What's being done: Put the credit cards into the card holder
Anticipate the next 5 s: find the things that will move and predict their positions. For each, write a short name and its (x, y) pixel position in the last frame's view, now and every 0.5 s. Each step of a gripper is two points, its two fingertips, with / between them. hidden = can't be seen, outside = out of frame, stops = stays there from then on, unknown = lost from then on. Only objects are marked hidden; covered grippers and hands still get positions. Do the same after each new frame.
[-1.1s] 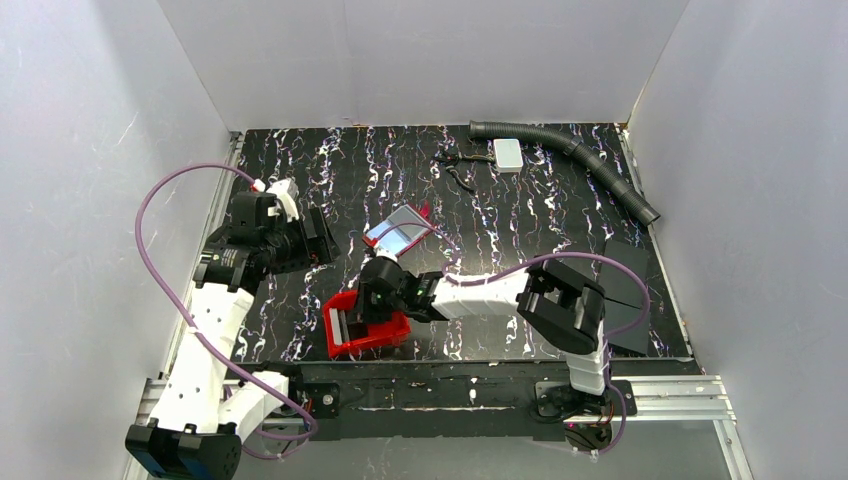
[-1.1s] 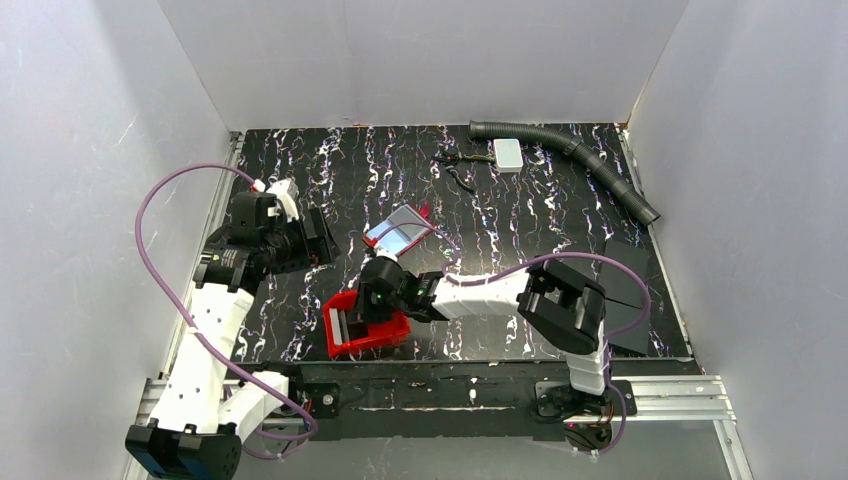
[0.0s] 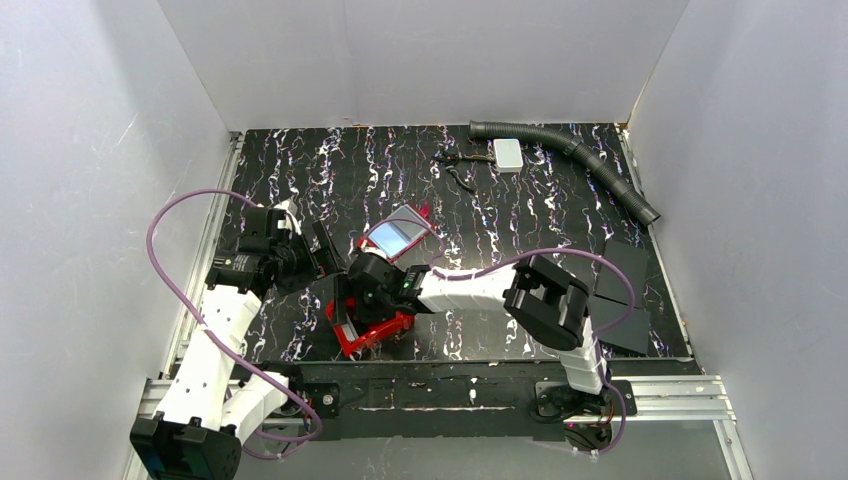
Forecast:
red plastic bin: (370, 320) (369, 319) (372, 316) (387, 314) (399, 313) stops
robot's left gripper: (312, 280)/(347, 266) (313, 280)/(348, 267) (338, 277)/(367, 265) (351, 276)/(377, 264) (339, 244)/(369, 234) (331, 270)/(363, 260) (330, 278)/(362, 269) stops
robot's right gripper: (332, 322)/(366, 321) (336, 324)/(356, 324) (352, 321)/(367, 322) (356, 315)/(364, 316) (387, 311)/(396, 311) (388, 309)/(397, 308) (380, 316)/(398, 311) (369, 314)/(387, 309) (368, 318)/(386, 313) (371, 316)/(383, 314) (365, 316)/(379, 314)

